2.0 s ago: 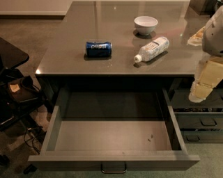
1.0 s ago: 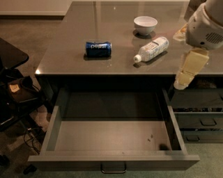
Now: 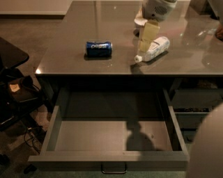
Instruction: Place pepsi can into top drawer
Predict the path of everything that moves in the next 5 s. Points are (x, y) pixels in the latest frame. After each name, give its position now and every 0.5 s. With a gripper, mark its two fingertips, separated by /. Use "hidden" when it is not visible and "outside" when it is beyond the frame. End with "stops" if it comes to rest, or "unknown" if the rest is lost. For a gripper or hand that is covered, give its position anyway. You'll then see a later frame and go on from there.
robot gripper: (141, 55)/(136, 22) (129, 51)/(123, 19) (117, 48)/(110, 15) (100, 48)/(92, 16) (93, 49)/(86, 18) (102, 48)/(97, 17) (121, 46)/(121, 12) (117, 54)/(118, 21) (110, 59)/(110, 30) (105, 61)/(104, 38) (103, 59)/(103, 41)

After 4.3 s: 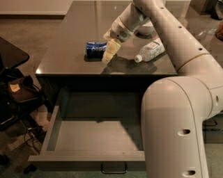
blue pepsi can: (99, 50) (98, 51) (97, 51) (97, 52) (98, 53) (103, 48) (105, 40) (104, 36) (102, 40) (111, 64) (117, 80)
robot gripper: (105, 62)/(105, 37) (104, 60)/(103, 40) (103, 58)/(102, 42) (102, 57)/(102, 44) (103, 58)/(103, 45) (109, 54)/(109, 41) (112, 51)/(114, 32) (111, 51)/(115, 26) (108, 57)/(114, 30) (114, 80)/(122, 57) (118, 95)/(127, 74)

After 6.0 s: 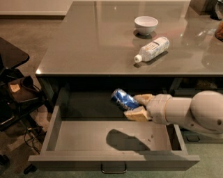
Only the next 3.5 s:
blue pepsi can: (126, 102) (132, 107) (138, 113) (136, 118) (134, 123) stops
robot gripper: (126, 114)/(134, 98) (132, 119)/(140, 103) (139, 124)/(146, 108) (137, 129)/(143, 113) (136, 133)/(141, 118) (136, 133)/(141, 118) (135, 135)/(143, 116) (134, 138)/(146, 112)

